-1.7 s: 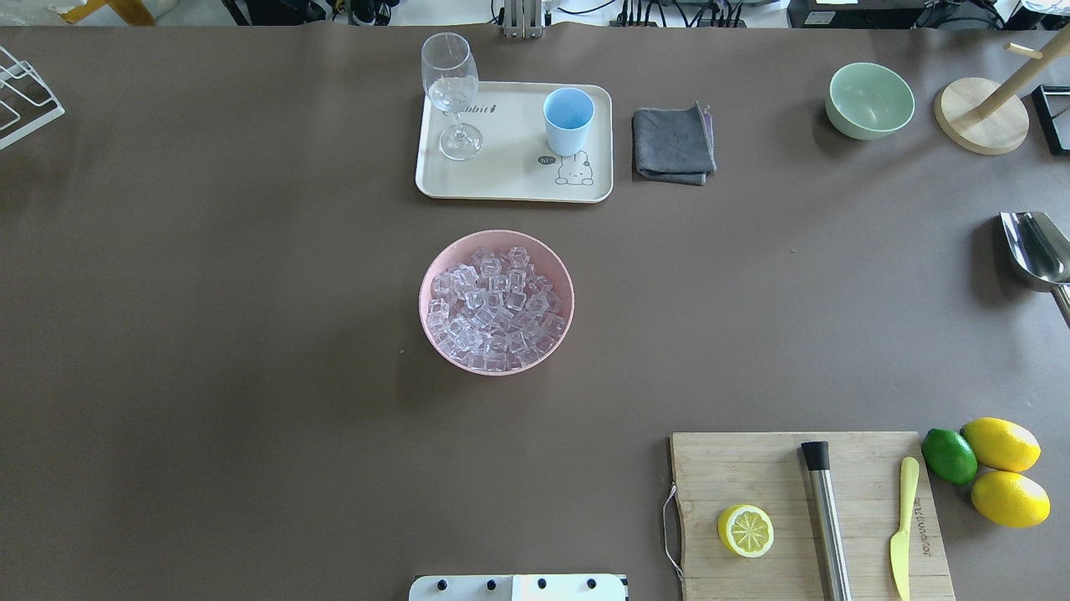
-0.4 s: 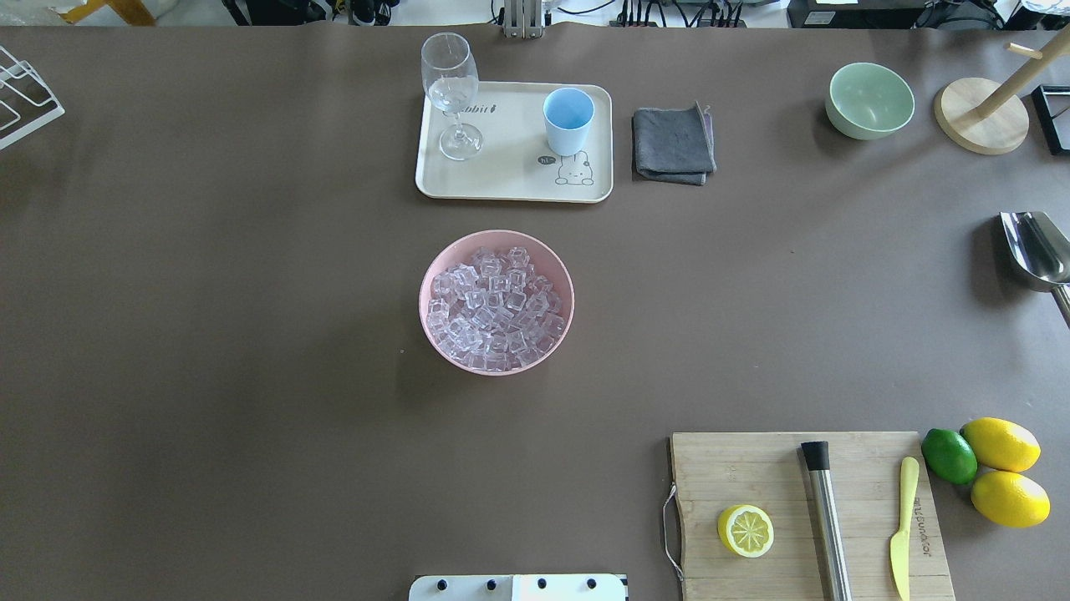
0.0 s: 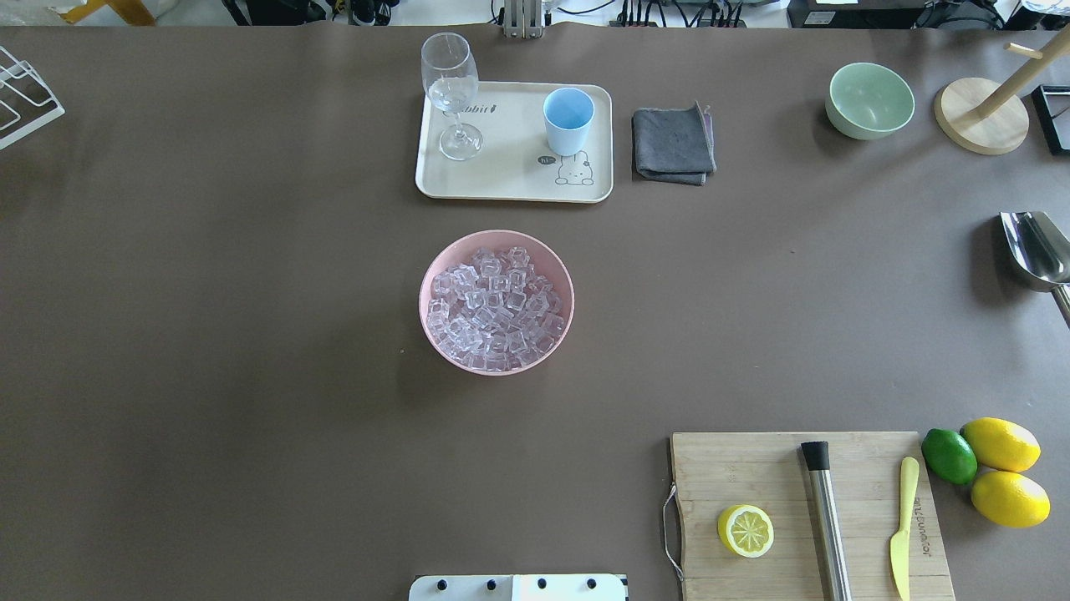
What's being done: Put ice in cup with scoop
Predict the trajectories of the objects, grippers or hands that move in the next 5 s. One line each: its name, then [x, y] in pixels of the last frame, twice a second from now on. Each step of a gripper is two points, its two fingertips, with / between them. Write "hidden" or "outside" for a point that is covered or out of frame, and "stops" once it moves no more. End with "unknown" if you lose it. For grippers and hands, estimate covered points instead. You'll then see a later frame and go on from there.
robot's left gripper: outside outside outside outside outside [35, 195]/[83, 222] [172, 232]/[198, 266] [299, 256]/[311, 311] [377, 278]/[382, 337] [404, 278]/[405, 336] [406, 280]/[405, 337]
robot's right gripper: outside outside outside outside outside [1068, 321]/outside [1057, 329]/outside [1053, 331]/outside [1045, 332]/outside stops

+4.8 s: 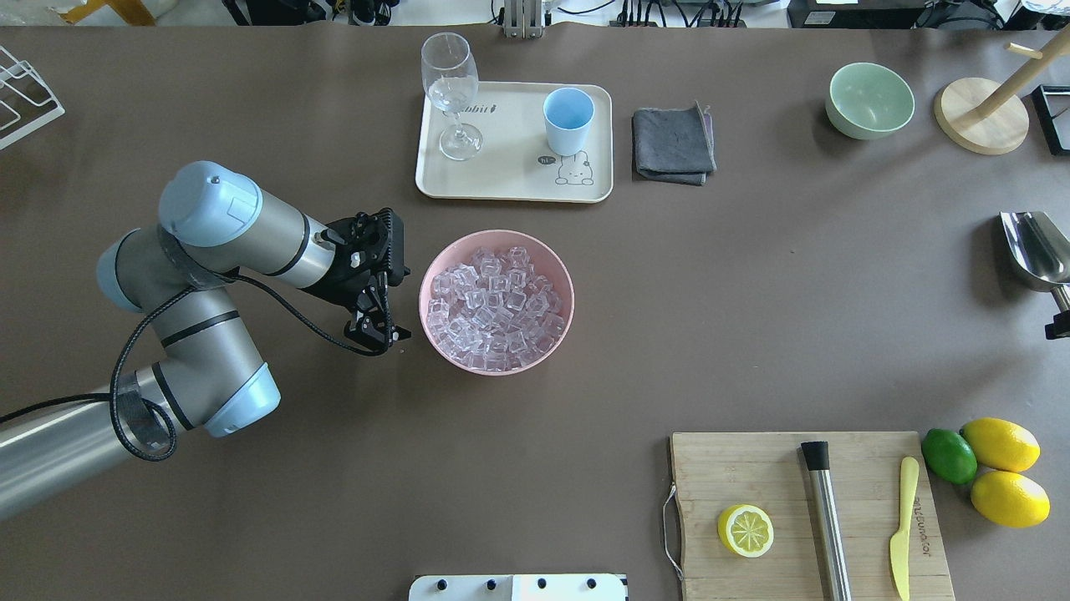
metal scoop: [1043, 264] [1043, 264] [1043, 264] [1042, 263] [1037, 261] [1033, 259] [1023, 242] [1024, 219] [1010, 197] [990, 178] [961, 170]
robot's right gripper: [1045, 335]/outside [1046, 336]/outside [1048, 336]/outside [1049, 337]/outside [1052, 337]/[1066, 338] [1045, 332]/[1059, 332] [1038, 319]/[1051, 317] [1045, 296]/[1059, 293] [1036, 278]/[1050, 275] [1016, 260]/[1029, 256] [990, 251]/[1002, 246]

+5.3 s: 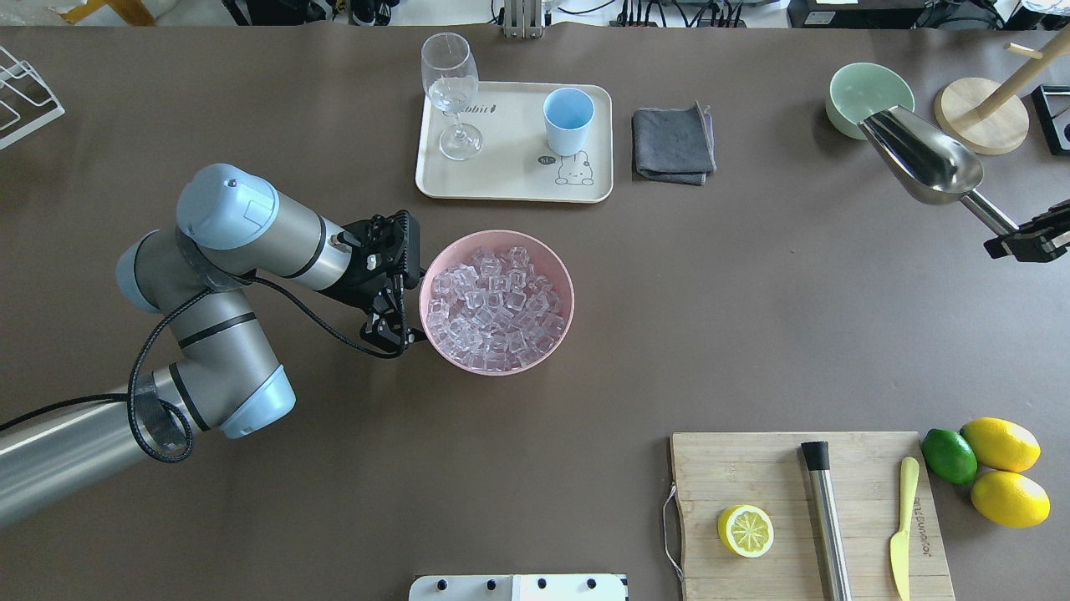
metal scoop: [936, 169] [912, 166] [867, 190] [784, 203] [719, 227] [697, 230] [679, 249] [661, 269] [644, 270] [626, 271] [606, 274]
robot's right gripper: [986, 252]/[997, 244] [974, 244]/[984, 234] [946, 265]/[954, 252] [871, 256]/[877, 241] [814, 269]/[818, 254] [793, 270]/[798, 254] [782, 279]/[787, 263] [761, 298]/[765, 281] [744, 290]/[746, 272] [717, 279]/[719, 261] [701, 285]/[702, 267]

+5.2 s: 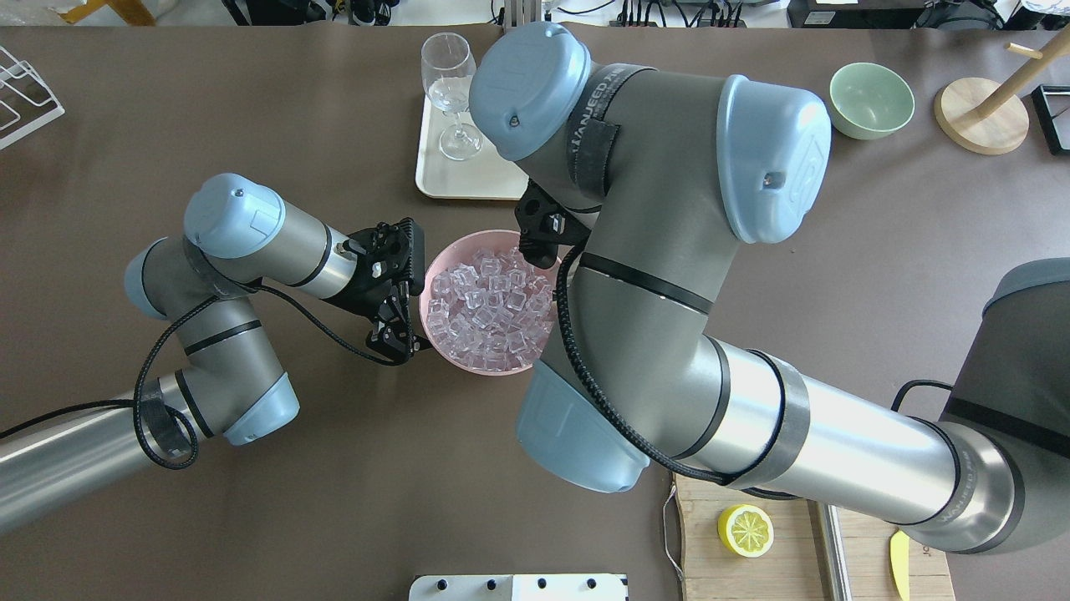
metal scoop: [599, 275] [580, 280] [569, 285] [560, 291] [554, 296] [551, 299] stops
pink bowl: [497, 302] [497, 302] [497, 302] [497, 302] [497, 302] [499, 302] [501, 303] [505, 304] [510, 304] [515, 305] [519, 305]
robot's right gripper: [692, 286]/[692, 268] [671, 287]/[671, 269] [657, 282]/[657, 265] [642, 294]/[642, 277] [636, 296]/[635, 279] [635, 299]/[635, 282] [638, 303]/[637, 287] [640, 306]/[639, 290] [641, 312]/[641, 297] [642, 320]/[643, 305] [642, 325]/[643, 311]

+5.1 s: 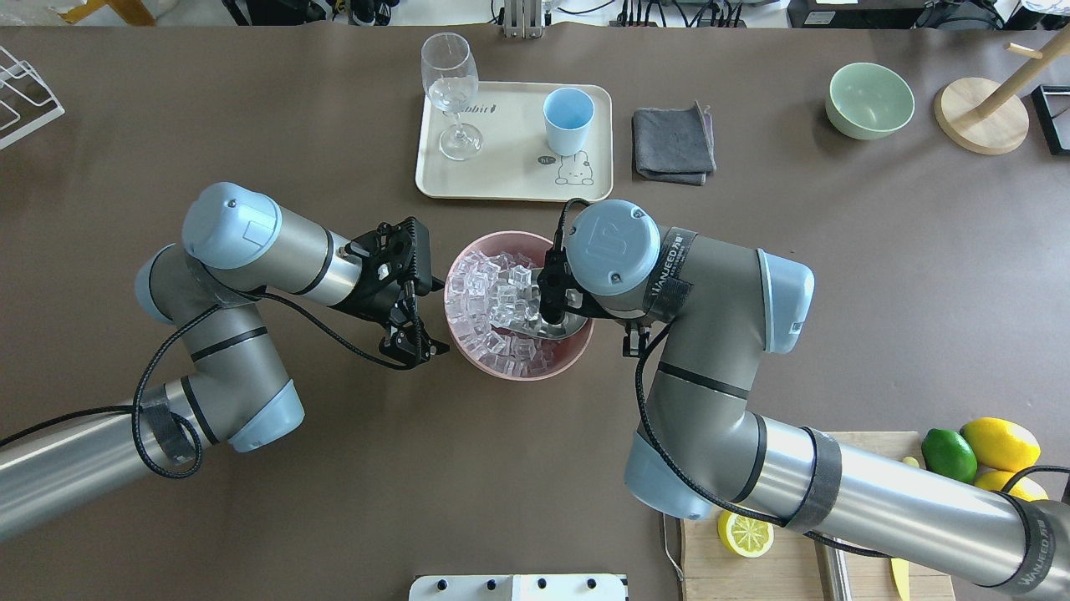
metal scoop: [552, 305] [548, 302] [544, 298] [544, 291] [550, 291] [562, 286] [583, 271] [621, 245] [669, 208] [688, 175] [690, 147]
pink bowl: [520, 305] [519, 306] [515, 304] [514, 304] [508, 306] [501, 307] stops
clear ice cubes: [508, 304] [512, 301] [515, 296] [516, 290] [524, 288] [537, 281] [561, 265] [601, 236] [650, 198] [670, 164] [674, 133]
robot's left gripper: [440, 293]/[443, 351] [444, 293]/[447, 351] [444, 293]/[447, 351] [444, 293]/[447, 351] [438, 295]/[441, 353] [433, 298]/[436, 355] [425, 298]/[429, 354] [410, 300]/[414, 355] [389, 291]/[388, 347] [333, 267]/[336, 321] [250, 211]/[268, 263]
robot's right gripper: [642, 326]/[643, 312] [637, 336]/[638, 322] [636, 329]/[638, 315] [637, 325]/[639, 310] [644, 326]/[645, 311] [653, 325]/[655, 311] [673, 315]/[676, 301] [708, 297]/[712, 283] [747, 277]/[754, 264] [763, 255]/[772, 244] [749, 234]/[760, 225]

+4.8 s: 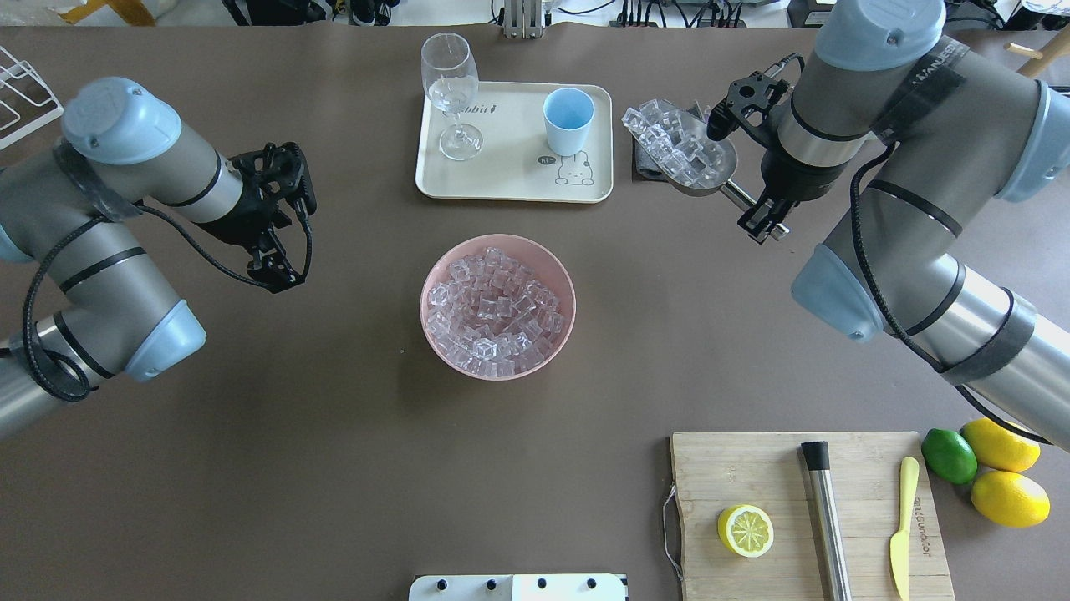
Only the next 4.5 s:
metal scoop: [692, 157] [677, 131] [654, 109] [638, 100] [630, 104] [627, 106] [630, 106] [631, 104] hidden hidden
clear ice cubes: [675, 144] [663, 117] [640, 96] [622, 88] [613, 95] [609, 100] [609, 102] hidden hidden hidden
robot's left gripper: [287, 230]/[298, 283] [186, 180]/[222, 226] [58, 146]/[119, 175] outside/[10, 163] outside outside outside outside stops
robot's right gripper: [754, 241]/[763, 231] [731, 216]/[742, 207] [700, 189]/[711, 181] [686, 181]/[697, 173] [682, 180]/[693, 172] [690, 179]/[700, 170] [696, 180]/[706, 171] [698, 176]/[708, 166] [702, 173]/[711, 162] [706, 167]/[716, 156]

